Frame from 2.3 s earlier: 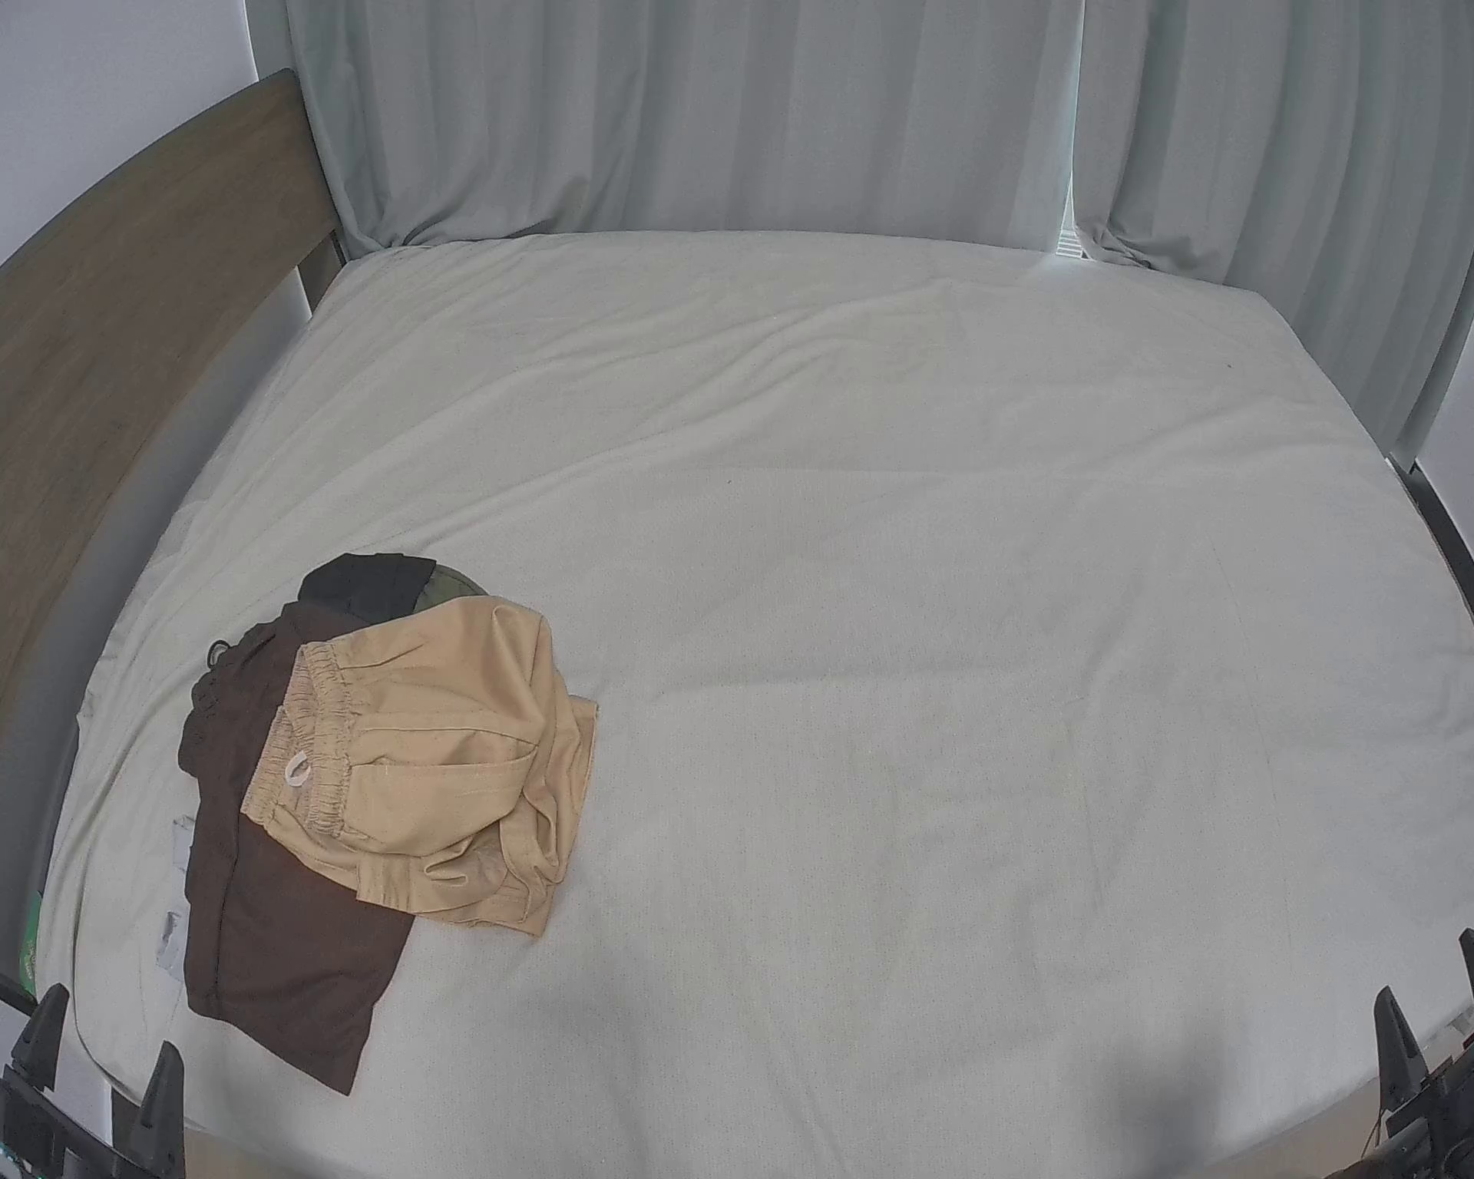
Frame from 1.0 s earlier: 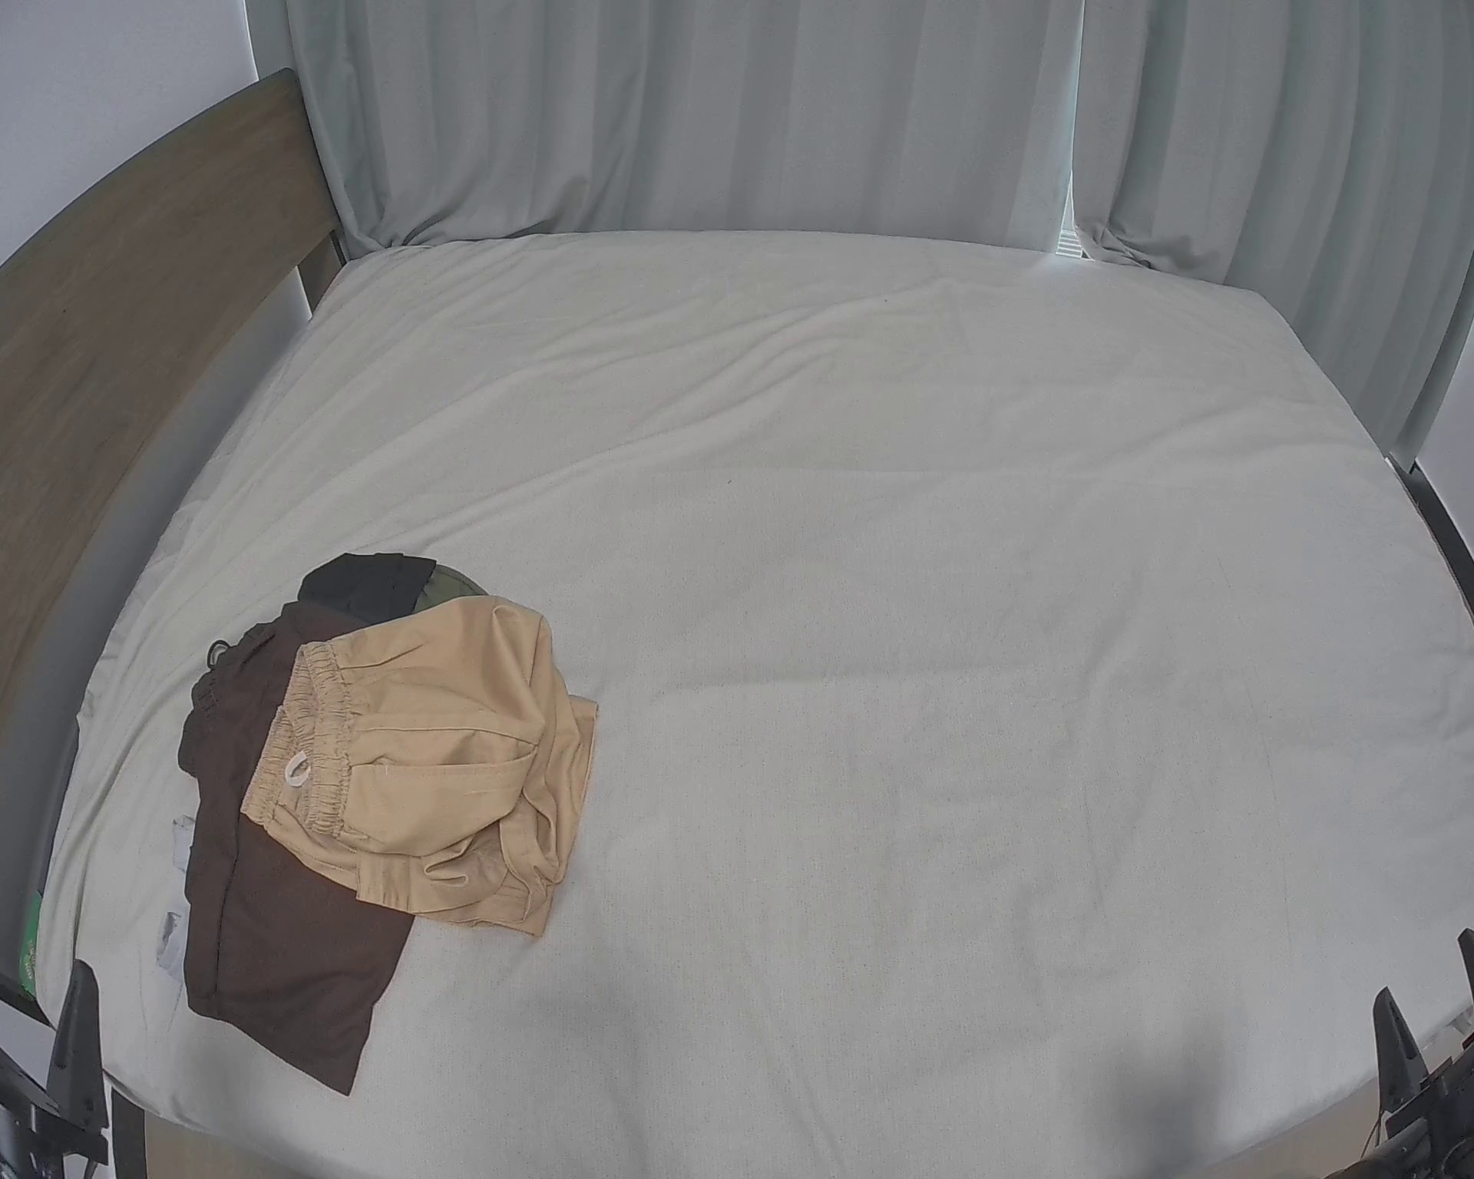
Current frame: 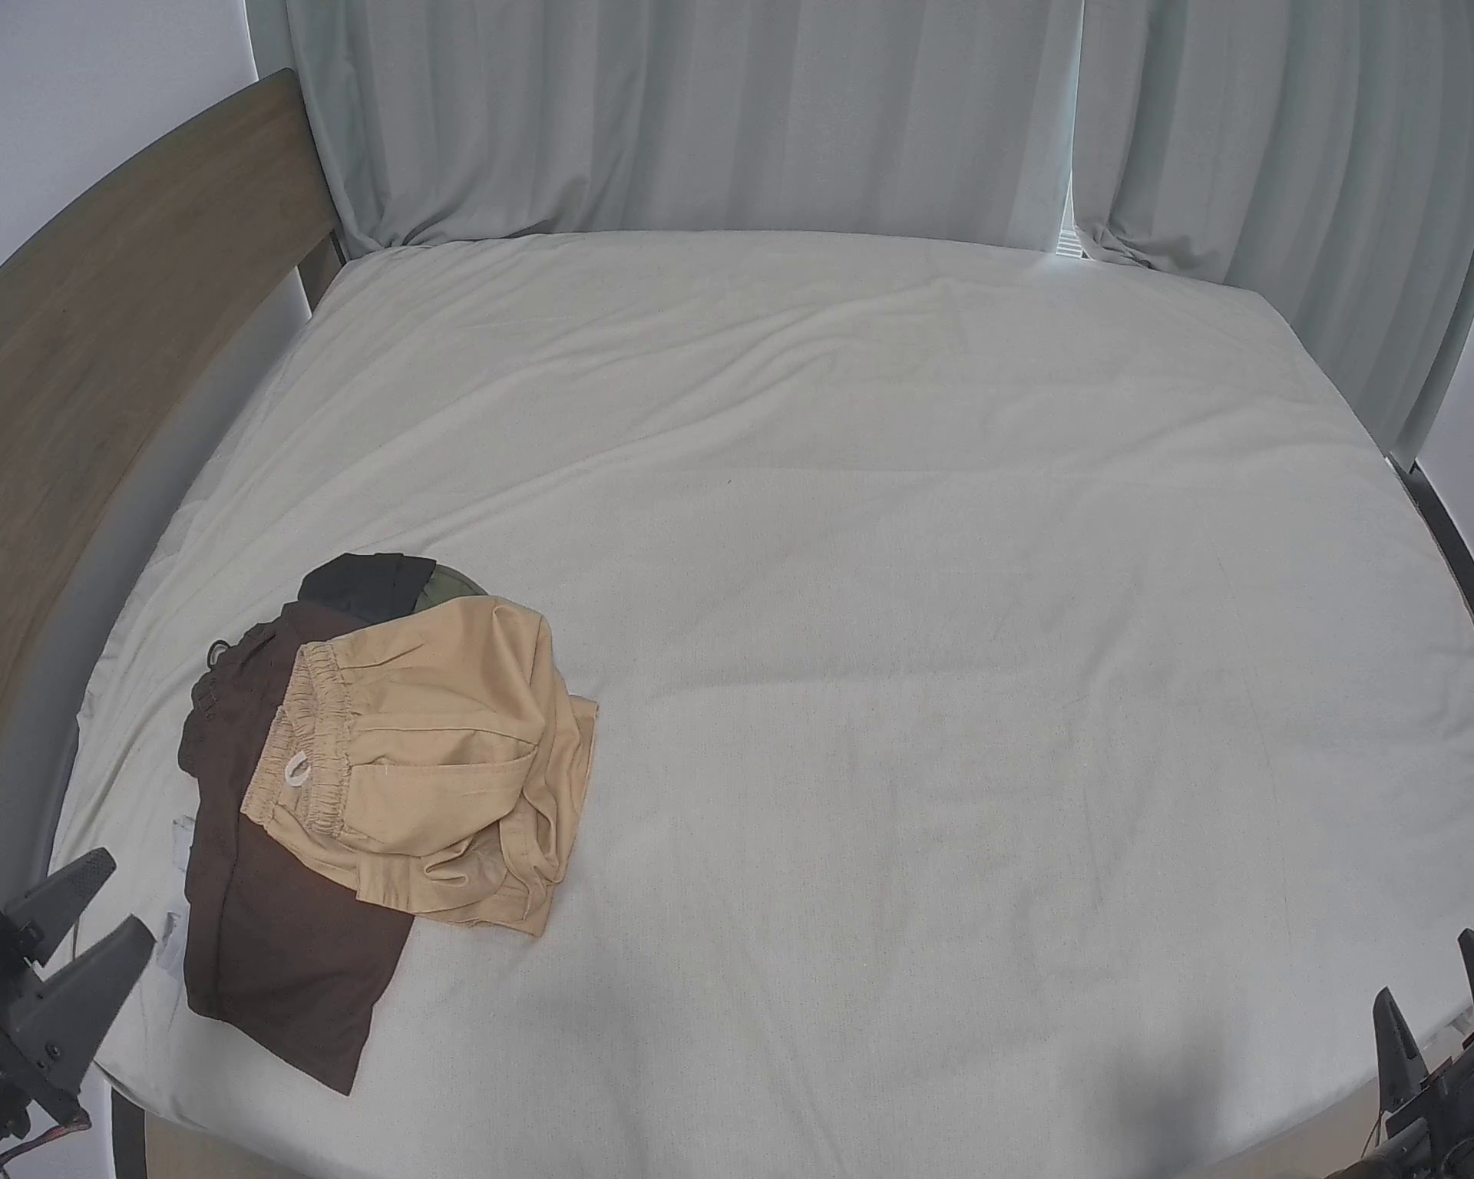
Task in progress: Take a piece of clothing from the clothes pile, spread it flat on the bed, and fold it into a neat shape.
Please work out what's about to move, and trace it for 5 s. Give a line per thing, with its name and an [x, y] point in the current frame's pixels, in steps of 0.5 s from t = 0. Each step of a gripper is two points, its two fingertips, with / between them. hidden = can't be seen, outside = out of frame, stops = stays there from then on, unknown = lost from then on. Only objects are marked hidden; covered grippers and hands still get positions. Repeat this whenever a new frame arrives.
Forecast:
robot's left gripper: [108, 856]/[140, 925] [182, 833]/[227, 868] [234, 764]/[286, 768] [244, 747]/[284, 736] [260, 748]/[305, 737] [282, 752]/[327, 737] [299, 756]/[345, 739] [320, 756]/[366, 743] [357, 751]/[404, 747] [380, 763]/[427, 763] [397, 765]/[400, 764]

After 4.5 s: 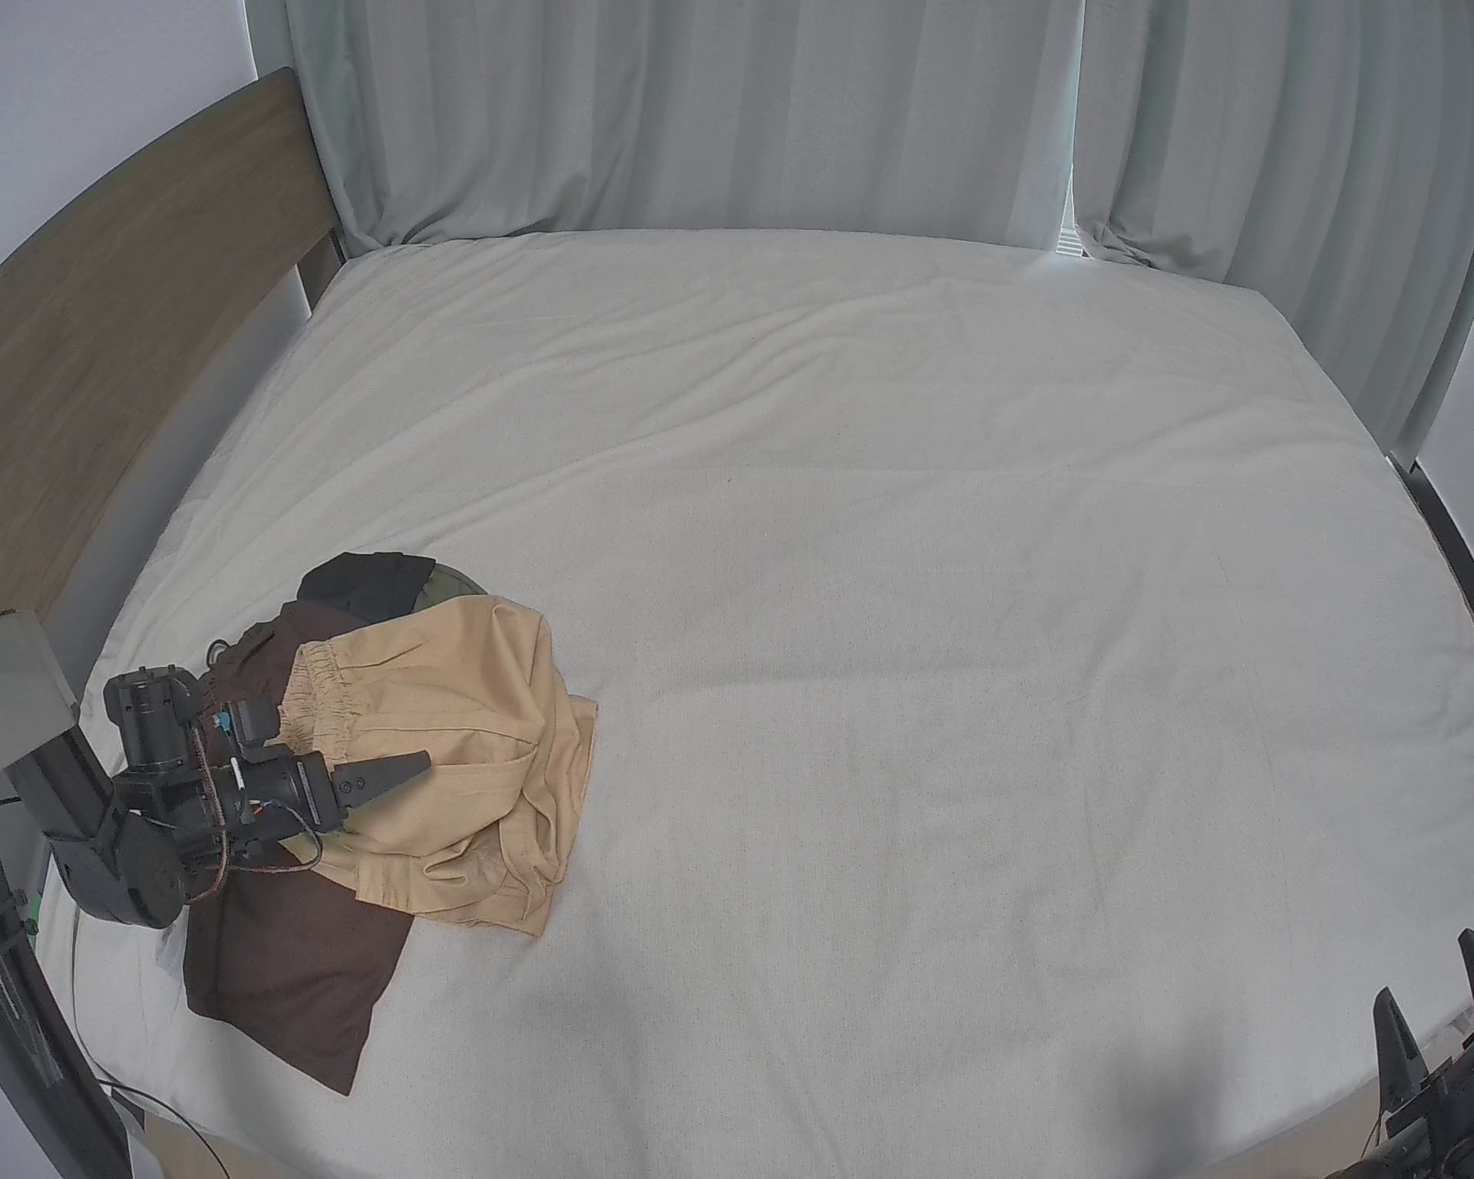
tan drawstring shorts: [433, 762] [433, 762] [439, 763] [445, 764] [457, 763] [484, 768] [562, 762] [674, 800] [791, 850] [907, 900] [1082, 764]
robot's left gripper: [380, 763]/[427, 763] [397, 765]/[400, 764] [394, 736]/[397, 736] [414, 720]/[416, 720] [412, 662]/[414, 662] [444, 597]/[445, 594] [533, 525]/[534, 519] [723, 566]/[726, 560] [943, 653]/[949, 649] [1131, 647]/[1138, 643] [1287, 423]/[1295, 414]

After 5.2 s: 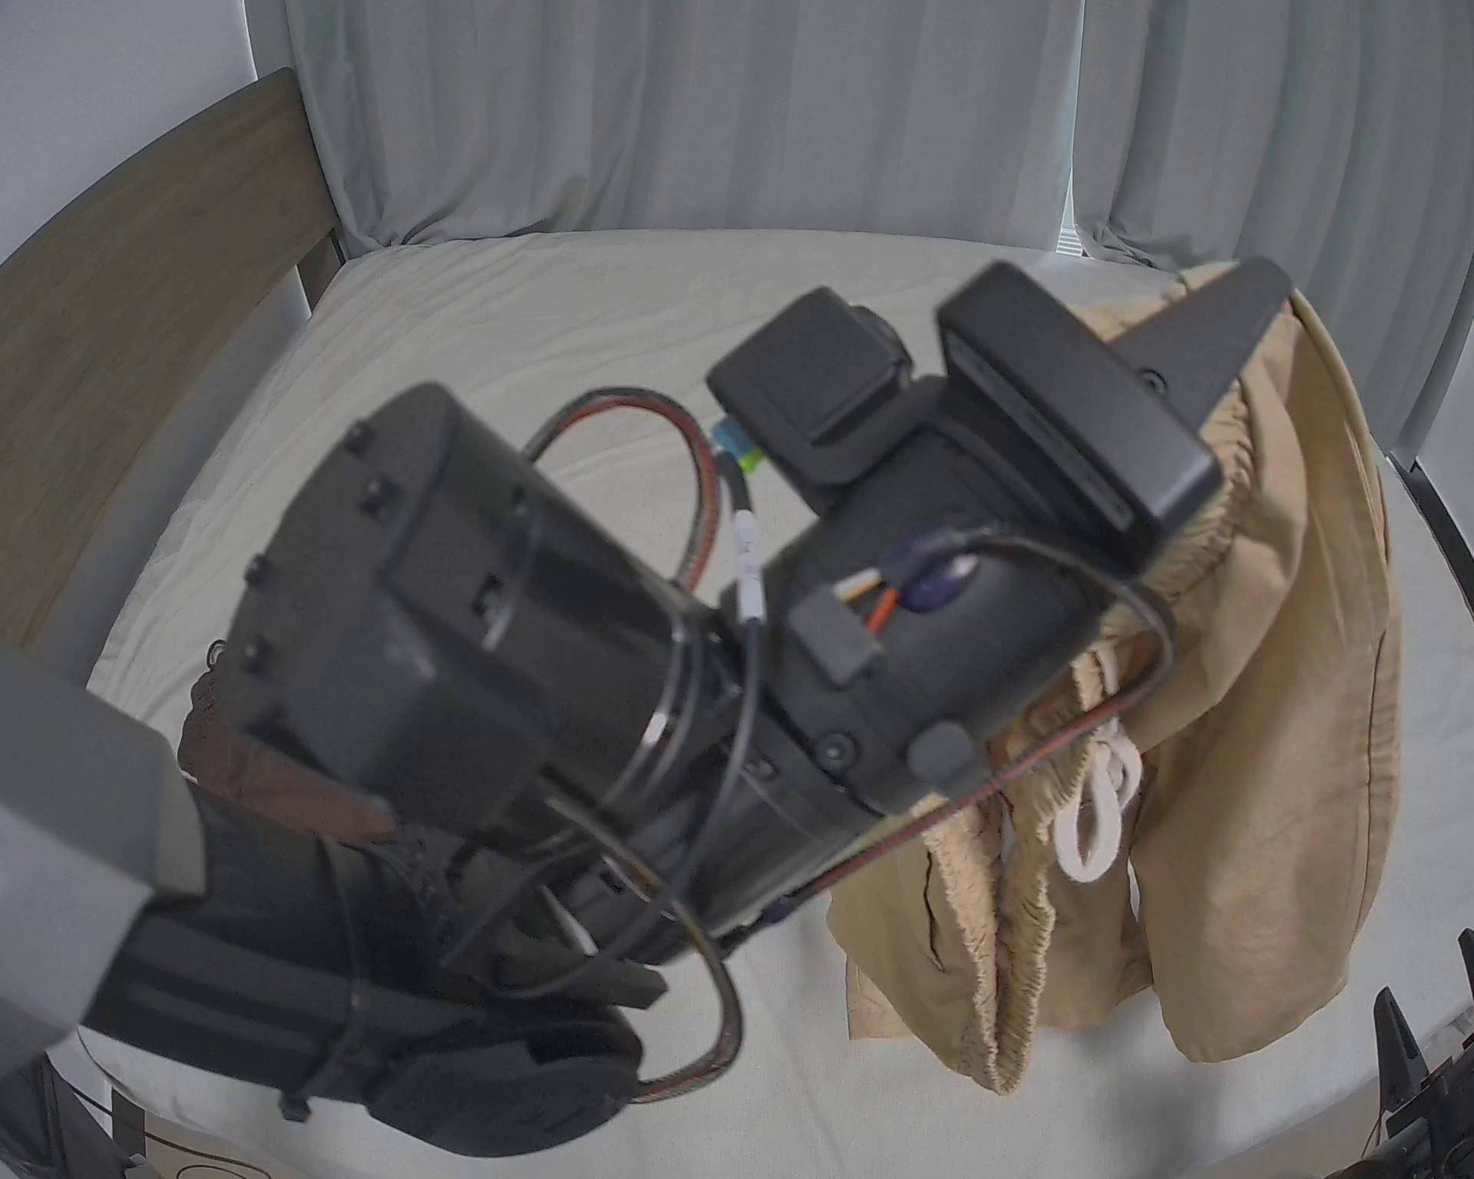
tan drawstring shorts: [1142, 691] [949, 806] [913, 821] [877, 836] [838, 850] stops
robot's left gripper: [1260, 281]/[1265, 268] [933, 566]/[938, 560] [802, 680]/[807, 678] [657, 684]/[663, 682] [561, 689]/[567, 687] [560, 717]/[565, 715] stops
robot's right gripper: [1385, 989]/[1464, 933] [1385, 989]/[1464, 933] [1385, 989]/[1464, 933] [1385, 989]/[1464, 933] [1385, 990]/[1464, 933] [1385, 990]/[1463, 933] [1435, 950]/outside [1441, 899]/outside [1340, 915]/[1385, 807] [1245, 937]/[1289, 843] [1172, 921]/[1221, 853]

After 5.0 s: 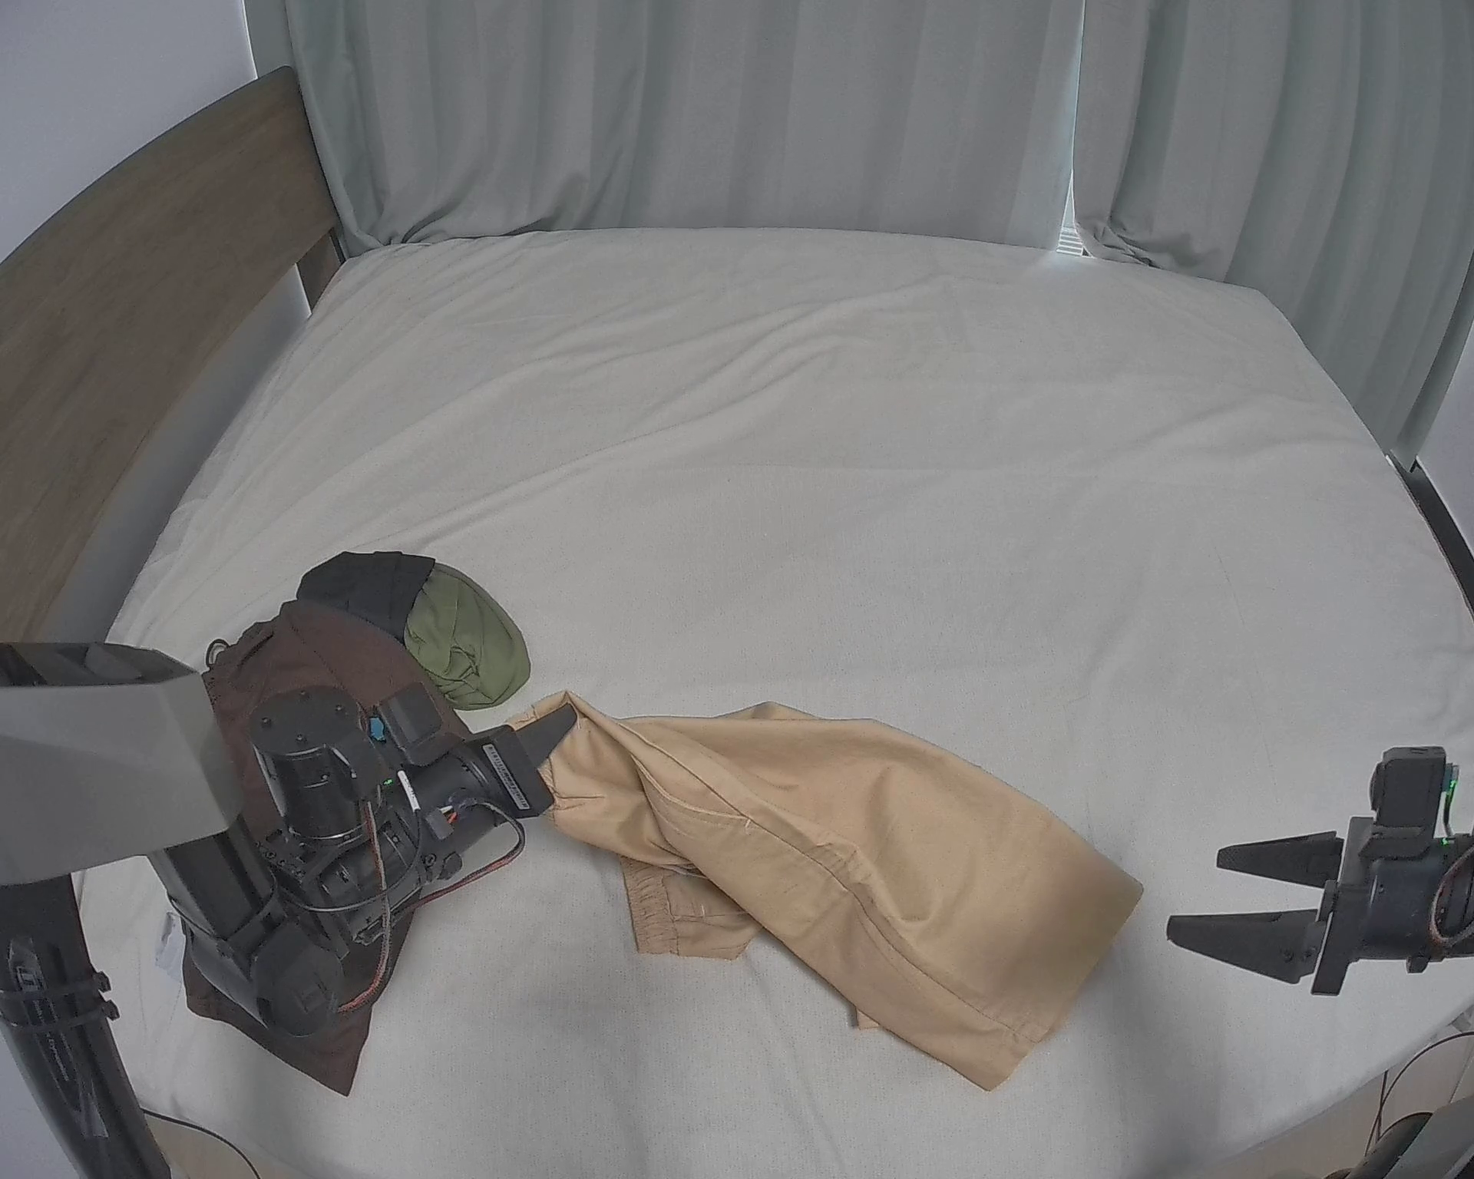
robot's right gripper: [1172, 921]/[1221, 853] [1123, 959]/[1180, 900] [1086, 975]/[1146, 924] [1052, 991]/[1114, 948] [1020, 995]/[1082, 957] [1000, 1031]/[1064, 997] [988, 1050]/[1053, 1015] [984, 1043]/[1035, 1015] [1024, 973]/[1029, 971] [1099, 878]/[1103, 877] [1104, 881]/[1111, 880]

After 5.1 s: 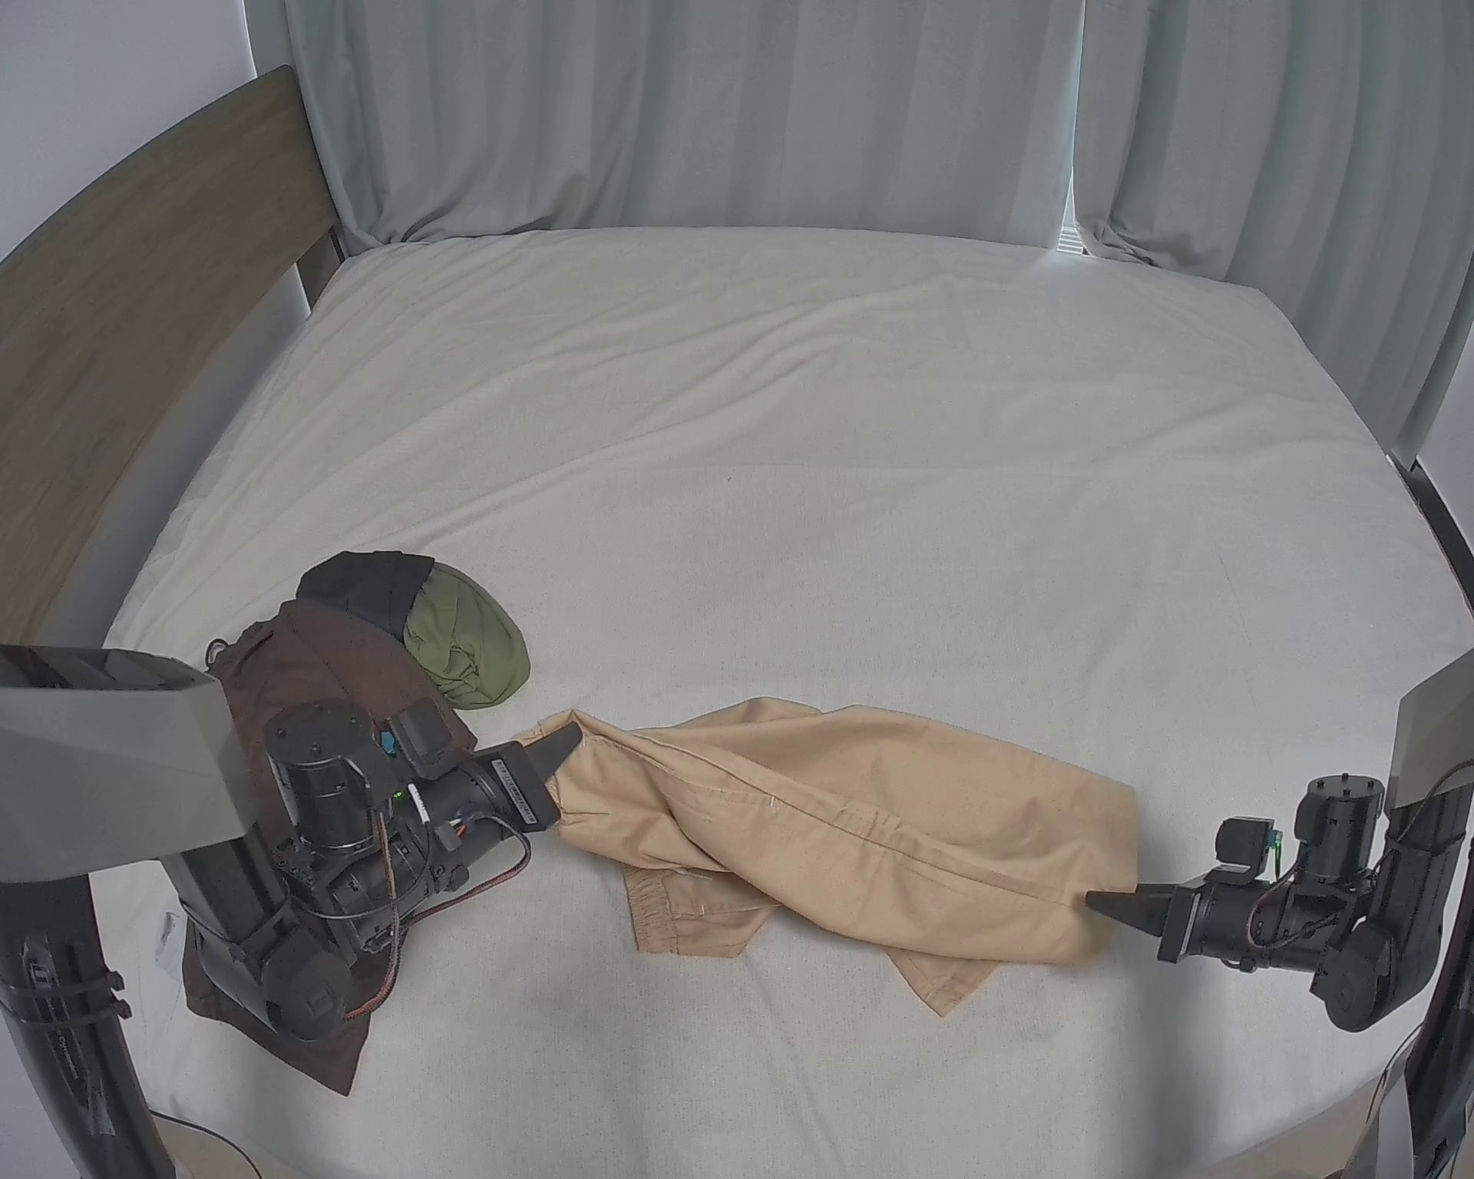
tan drawstring shorts: [841, 834] [841, 836] [841, 836] [841, 838] [842, 840] [843, 843] [832, 829] [805, 798] [789, 771] [779, 760] [772, 751]
robot's left gripper: [571, 736]/[577, 734] [571, 736]/[577, 735] [572, 738]/[577, 736] [575, 741]/[581, 739] [575, 739]/[580, 738] [574, 739]/[580, 737] [570, 722]/[575, 721] [554, 626]/[559, 623] [529, 573]/[533, 570] [497, 569]/[501, 566] [477, 557]/[480, 555]
robot's right gripper: [1090, 895]/[1112, 888] [1040, 948]/[1091, 915] [1061, 927]/[1114, 890] [1046, 940]/[1098, 900] [1007, 991]/[1059, 948] [1035, 955]/[1040, 950] [1055, 903]/[1057, 901] [1073, 772]/[1074, 771] [1098, 729]/[1099, 729] [1113, 705]/[1114, 705] [1123, 671]/[1124, 671]

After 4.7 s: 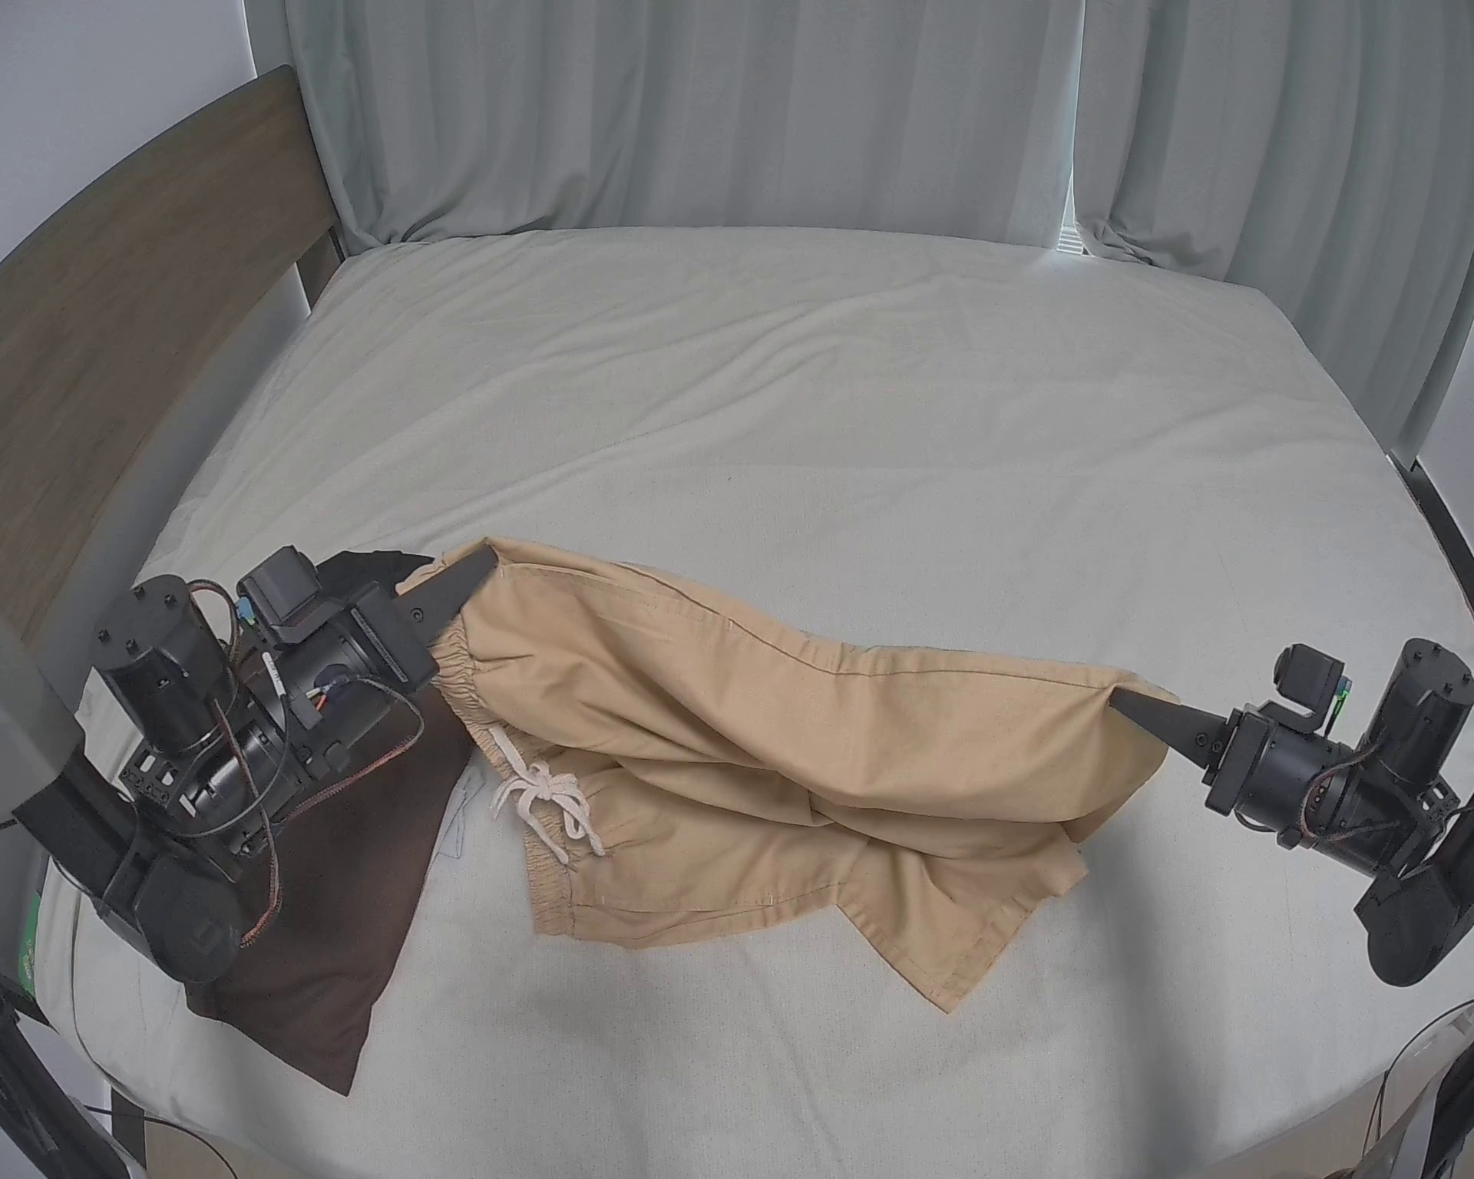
tan drawstring shorts: [774, 755] [771, 748] [775, 737] [776, 730] [776, 728] [785, 714] [788, 712] [785, 700] stops
robot's left gripper: [487, 563]/[490, 560] [468, 557]/[472, 554] [447, 561]/[451, 559] [440, 560]/[443, 558] [436, 561]/[439, 558] [439, 559]/[442, 556] [447, 558]/[451, 556] [459, 539]/[463, 537] [480, 532]/[484, 529] [498, 520]/[501, 516] [506, 500]/[509, 497]
robot's right gripper: [1116, 693]/[1117, 693] [1133, 652]/[1134, 652] [1149, 633]/[1151, 634] [1162, 622]/[1163, 622] [1164, 618]/[1165, 618] [1164, 547]/[1165, 547] [1157, 529]/[1158, 530] [1131, 503]/[1132, 504] [1101, 487]/[1103, 488] [1086, 489]/[1087, 490] [1062, 469]/[1064, 469]

